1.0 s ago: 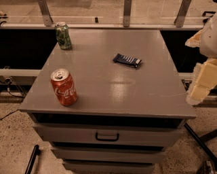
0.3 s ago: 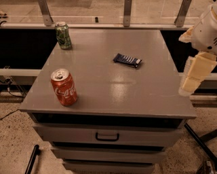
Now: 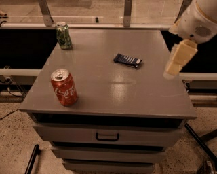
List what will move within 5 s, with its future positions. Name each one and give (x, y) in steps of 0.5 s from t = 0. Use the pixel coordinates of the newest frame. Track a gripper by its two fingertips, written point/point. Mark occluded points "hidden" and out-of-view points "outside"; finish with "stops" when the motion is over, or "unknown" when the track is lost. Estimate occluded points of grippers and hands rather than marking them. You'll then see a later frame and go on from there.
dark blue snack bar: (127, 61) (127, 61) (127, 61) (127, 61) (127, 61) (127, 61) (126, 59) (124, 58) (118, 61) (111, 68) (104, 73)
robot gripper with cream fingers: (168, 76)/(170, 31) (151, 58)/(161, 24) (138, 52)/(153, 24) (131, 57)/(144, 32) (125, 66)/(136, 42) (125, 65)/(129, 53) (125, 63)/(127, 54) (124, 62)/(125, 52) (119, 65)/(119, 54) (111, 72)/(110, 60) (104, 78)/(103, 66)

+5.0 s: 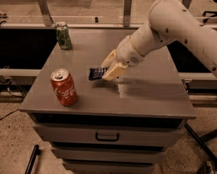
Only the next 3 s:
dark blue snack bar: (104, 73) (101, 76) (101, 76) (102, 79) (104, 82) (105, 84) (105, 84)
robot gripper with cream fingers: (104, 78)/(103, 66) (102, 81)/(100, 68) (101, 81)/(99, 69) (104, 86)/(100, 63) (107, 91)/(100, 57) (116, 94)/(109, 52) (136, 94)/(132, 50)

